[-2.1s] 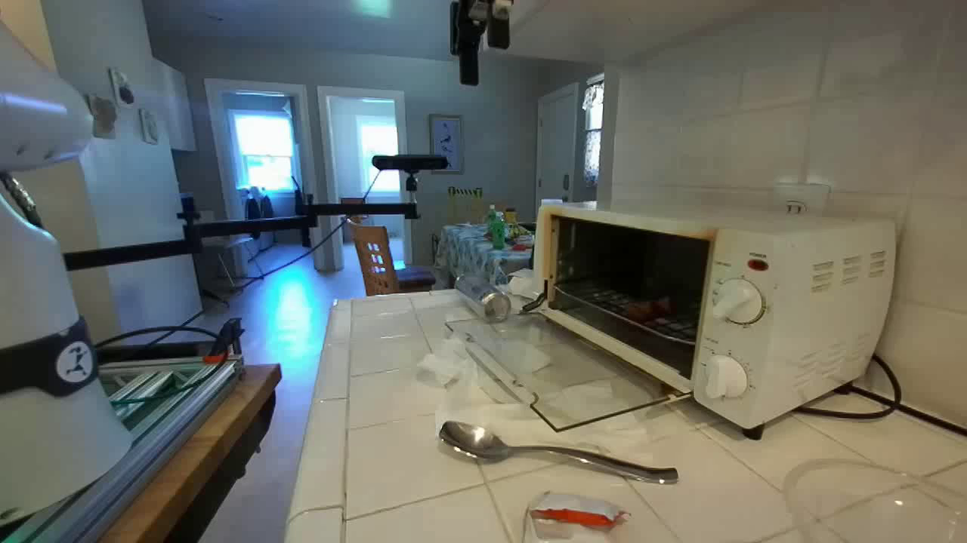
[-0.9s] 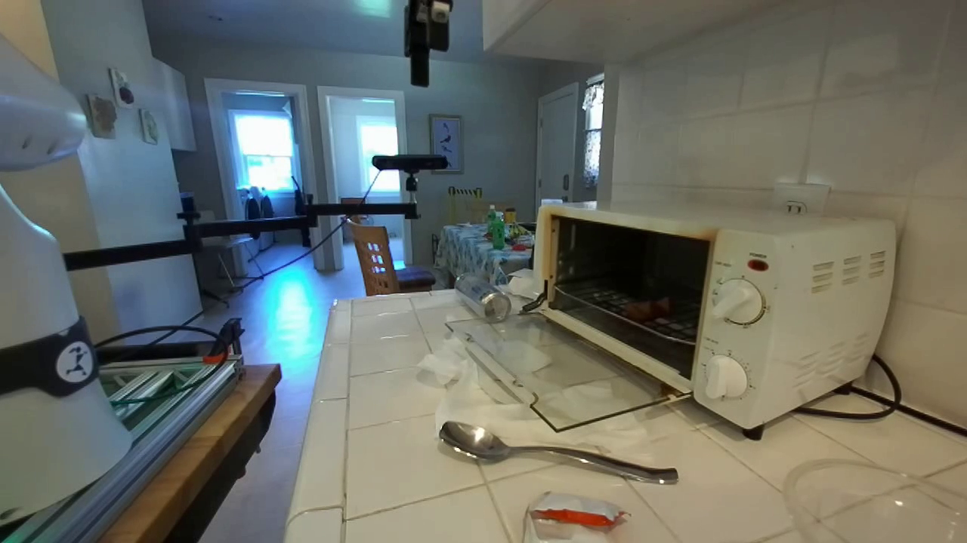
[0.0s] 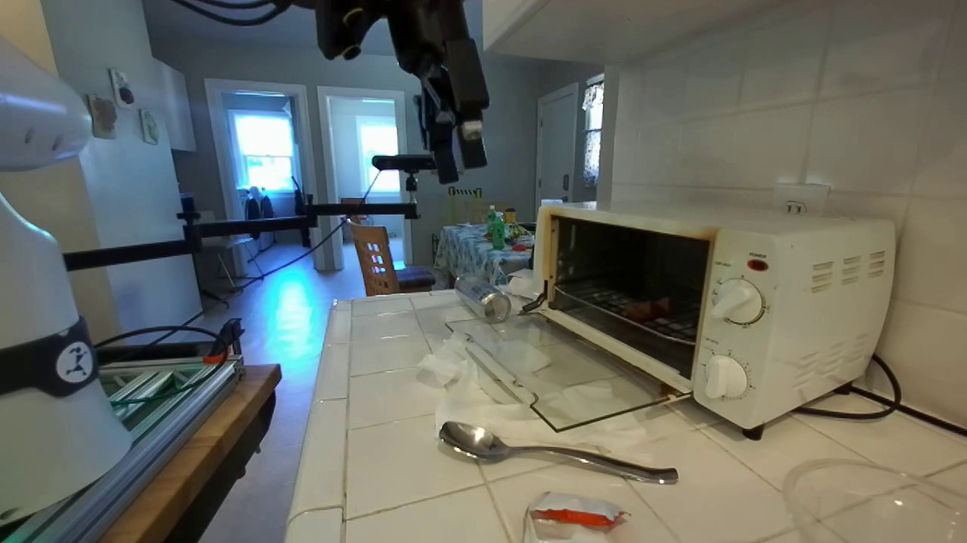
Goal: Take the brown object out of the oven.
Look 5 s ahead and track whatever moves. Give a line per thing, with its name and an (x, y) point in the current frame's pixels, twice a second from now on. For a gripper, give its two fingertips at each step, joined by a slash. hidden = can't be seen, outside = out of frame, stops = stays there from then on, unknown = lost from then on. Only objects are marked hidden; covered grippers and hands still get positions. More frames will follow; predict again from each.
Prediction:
gripper: (479, 166)/(453, 182) (539, 204)/(501, 217) (549, 223)/(510, 231) (571, 253)/(529, 253) (614, 278)/(567, 274) (640, 292)/(590, 284) (654, 296)/(604, 286) (653, 300)/(604, 289) (658, 307)/(610, 295) (655, 312)/(622, 303) (658, 312)/(625, 303)

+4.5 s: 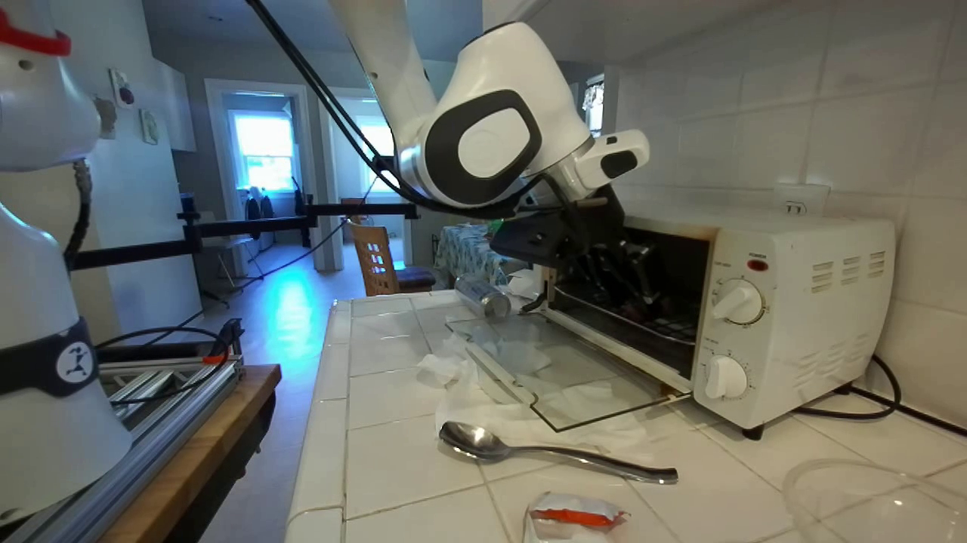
brown folded object: (648, 309) (649, 309) (651, 308) (641, 304) (624, 298) (607, 292) (604, 312) (602, 333) (617, 377) (637, 426) (619, 529)
gripper: (655, 312)/(622, 304) (657, 312)/(626, 303) (653, 315)/(629, 308) (651, 313)/(631, 307) (631, 292)/(613, 288) (597, 293)/(581, 288) (573, 294)/(559, 288) (572, 331)/(562, 319) (596, 374)/(588, 354) (603, 417)/(598, 390) (567, 536)/(575, 487)

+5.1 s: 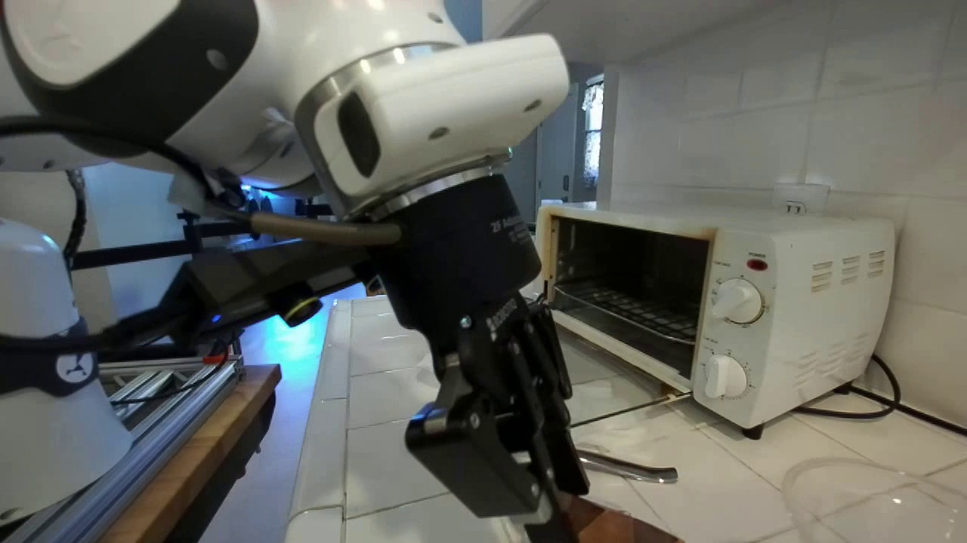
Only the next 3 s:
brown folded object: (612, 538) hidden hidden hidden (638, 540) stops
white and orange wrapper: (574, 519) (574, 519) hidden hidden (562, 474) stops
gripper: outside/(572, 494) outside/(581, 535) outside outside/(611, 529) (604, 541)/(601, 455) (595, 404)/(580, 352) (563, 253)/(540, 235)

